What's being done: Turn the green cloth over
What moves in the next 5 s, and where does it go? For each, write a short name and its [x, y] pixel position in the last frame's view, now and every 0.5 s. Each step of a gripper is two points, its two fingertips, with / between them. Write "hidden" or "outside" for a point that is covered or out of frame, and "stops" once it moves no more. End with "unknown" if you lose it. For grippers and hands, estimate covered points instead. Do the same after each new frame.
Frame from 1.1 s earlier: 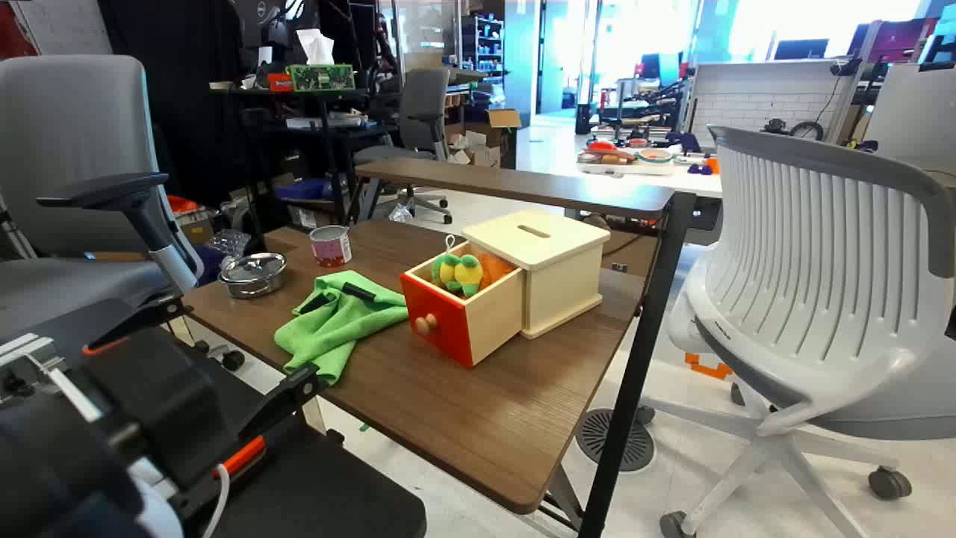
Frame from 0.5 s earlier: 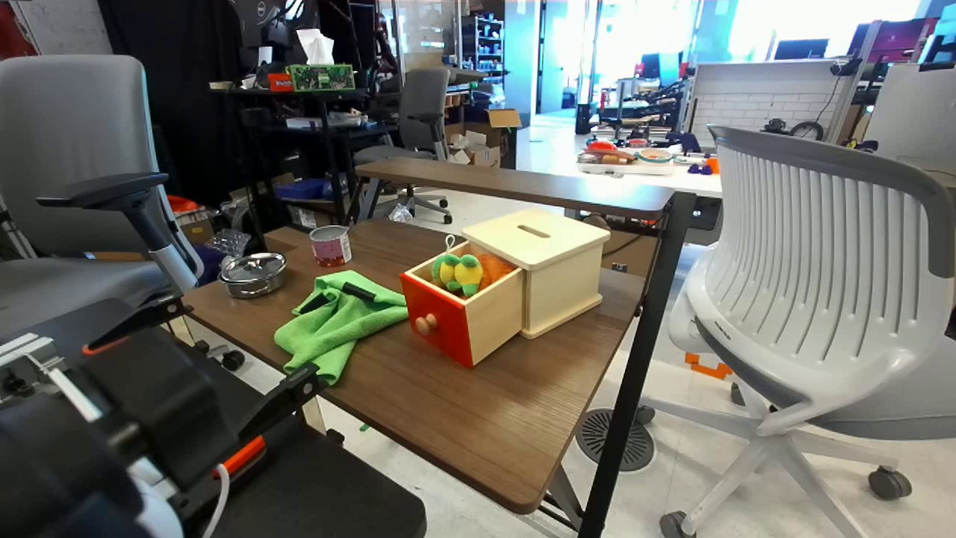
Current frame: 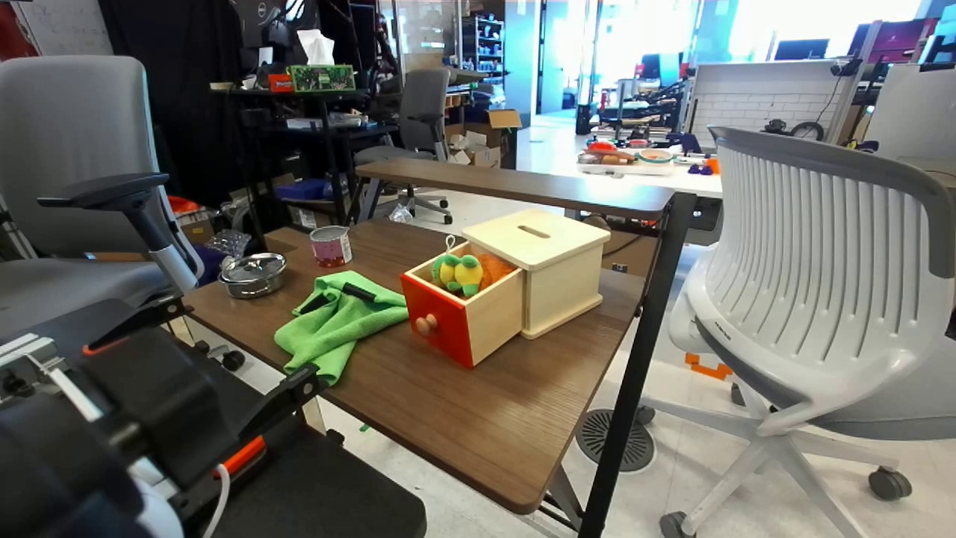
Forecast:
gripper: outside [197, 61]/[154, 51] [237, 190]/[217, 166] [240, 284]/[239, 249] [284, 288]/[288, 251] [328, 295]/[328, 260] [362, 305]/[356, 272] [369, 308]/[362, 283] [371, 299]/[369, 293] [363, 305]/[362, 304] [361, 250]/[361, 249]

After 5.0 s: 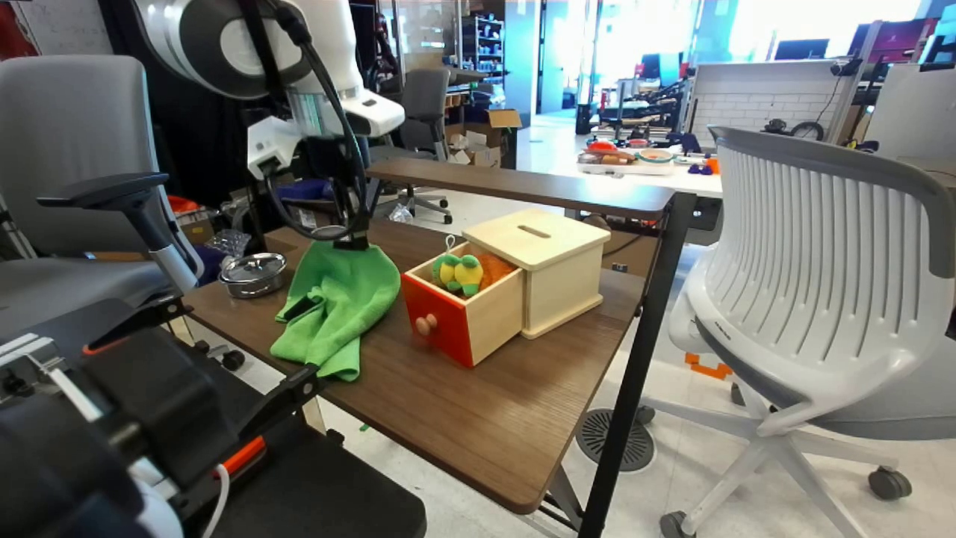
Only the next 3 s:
green cloth: [338, 303] [350, 235] [336, 244] [324, 266] [324, 287] [320, 296] [320, 297]
gripper: [361, 250]/[361, 249] [357, 157]/[357, 156] [334, 148]/[333, 147] [344, 241]/[344, 240] [346, 328]/[345, 326] [349, 332]/[338, 314] [351, 317]/[332, 290]

